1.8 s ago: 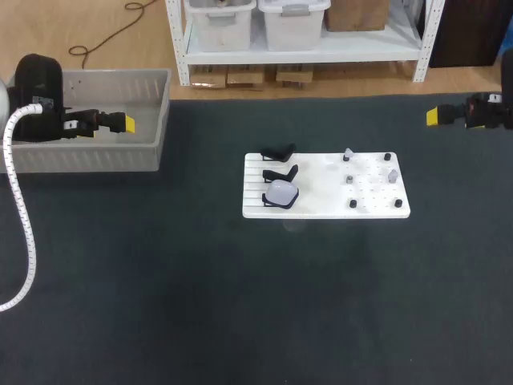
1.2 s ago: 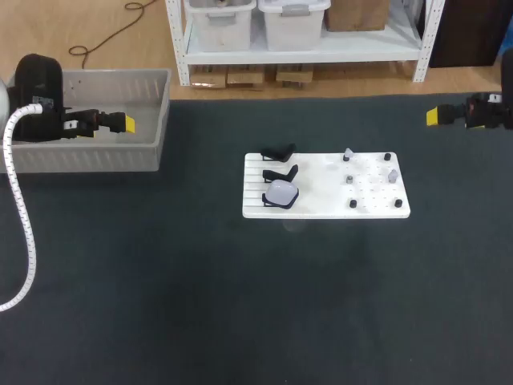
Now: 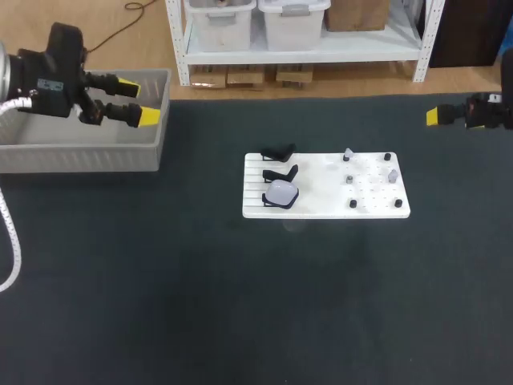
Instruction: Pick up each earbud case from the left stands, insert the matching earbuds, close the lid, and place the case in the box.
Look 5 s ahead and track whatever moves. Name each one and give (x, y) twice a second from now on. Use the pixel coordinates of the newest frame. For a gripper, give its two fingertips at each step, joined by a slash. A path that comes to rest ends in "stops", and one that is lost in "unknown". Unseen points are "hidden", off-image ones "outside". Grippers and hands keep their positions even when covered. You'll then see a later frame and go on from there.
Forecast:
robot's left gripper: (137, 92)/(156, 115) (167, 109)/(171, 147) (208, 144)/(203, 180) (234, 166)/(225, 200) (252, 176)/(247, 208) (264, 179)/(263, 205) (269, 180)/(268, 203) (272, 185)/(271, 201) (275, 186)/(274, 203) (277, 187)/(276, 203) (279, 192)/(279, 201)

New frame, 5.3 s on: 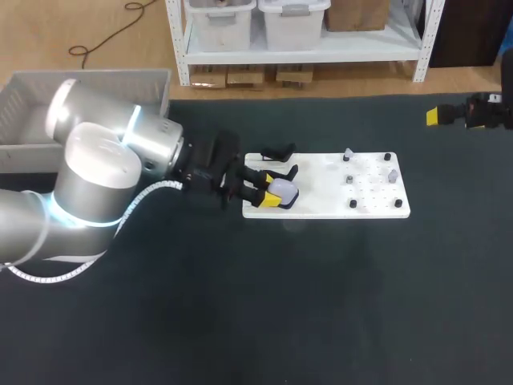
lavender earbud case: (282, 191) (274, 160) (269, 156) (264, 152) (267, 151) (274, 152) (279, 156) (282, 158) stops
robot's left gripper: (280, 191)/(279, 200) (274, 162)/(273, 170) (264, 151)/(264, 160) (264, 151)/(264, 161) (267, 151)/(267, 161) (276, 153)/(275, 162) (280, 158)/(279, 167) (284, 158)/(283, 168) stops
robot's right gripper: (430, 121)/(466, 123) (430, 121)/(466, 123) (430, 121)/(466, 123) (430, 121)/(466, 123) (427, 122)/(463, 123) (402, 137)/(439, 132) (361, 152)/(398, 142) (342, 170)/(379, 158) (315, 178)/(353, 166) (292, 181)/(331, 169) (286, 175)/(325, 165)

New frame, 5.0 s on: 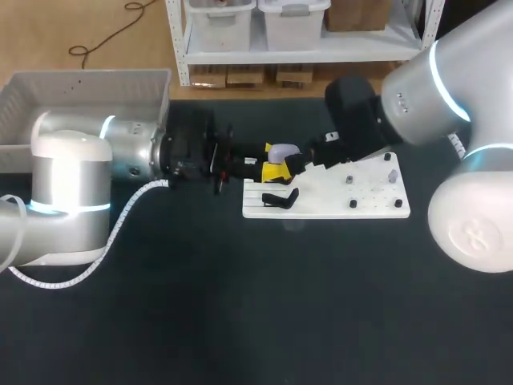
robot's right gripper: (286, 175)/(325, 165) (290, 167)/(328, 159) (290, 166)/(328, 158) (292, 154)/(330, 147) (313, 130)/(352, 120) (359, 123)/(401, 106) (390, 160)/(431, 130) (389, 177)/(435, 152) (378, 183)/(425, 162) (386, 180)/(411, 171) (386, 177)/(407, 170)

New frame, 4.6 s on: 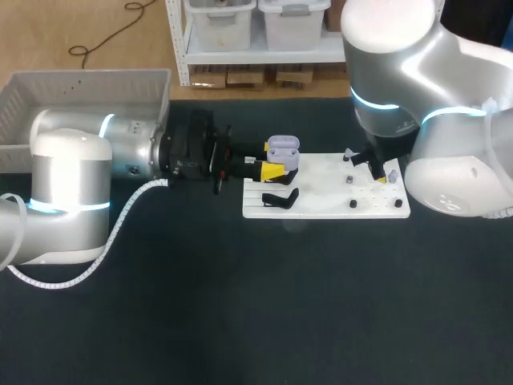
lavender earbud: (393, 176) (393, 176) (393, 176) (393, 176) (393, 176) (392, 175) (387, 171) (382, 168) (378, 166) (369, 161) (348, 153)
robot's right gripper: (386, 179)/(409, 170) (386, 178)/(407, 170) (386, 179)/(406, 172) (388, 178)/(404, 172) (390, 178)/(401, 174) (392, 179)/(400, 176) (392, 172)/(401, 170) (385, 170)/(395, 168) (372, 170)/(383, 168) (372, 169)/(382, 168) (348, 157)/(359, 158)

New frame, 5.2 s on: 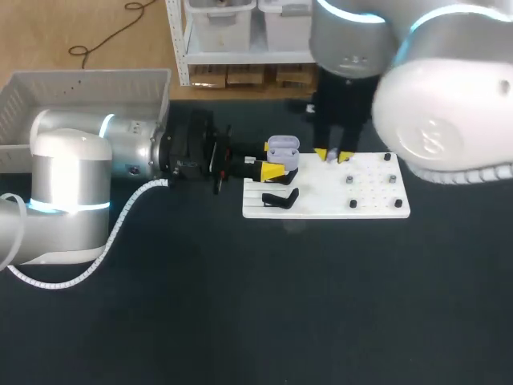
lavender earbud: (332, 156) (317, 155) (310, 148) (303, 148) (296, 146) (291, 146) (289, 147) (287, 147) (287, 147) (282, 148) (284, 150)
robot's right gripper: (330, 158)/(340, 159) (314, 156)/(325, 158) (309, 150)/(319, 151) (302, 147)/(311, 149) (297, 147)/(306, 148) (291, 146)/(300, 148) (286, 147)/(294, 150) (288, 147)/(296, 150) (290, 146)/(298, 149) (283, 147)/(291, 150) (286, 151)/(294, 154)

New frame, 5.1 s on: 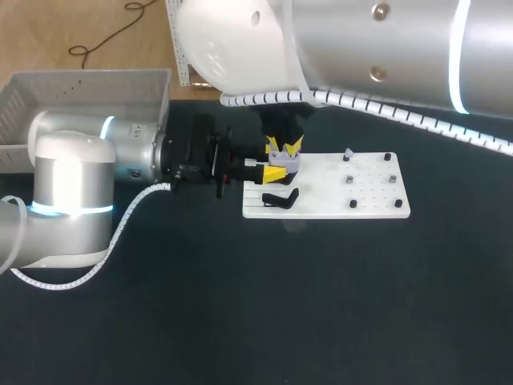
robot's right gripper: (286, 151)/(294, 154) (287, 149)/(295, 152) (287, 153)/(295, 156) (270, 139)/(308, 153) (319, 132)/(356, 141) (361, 130)/(396, 138) (363, 142)/(388, 148) (348, 145)/(374, 150) (340, 143)/(363, 149) (340, 150)/(360, 156) (344, 152)/(361, 158)

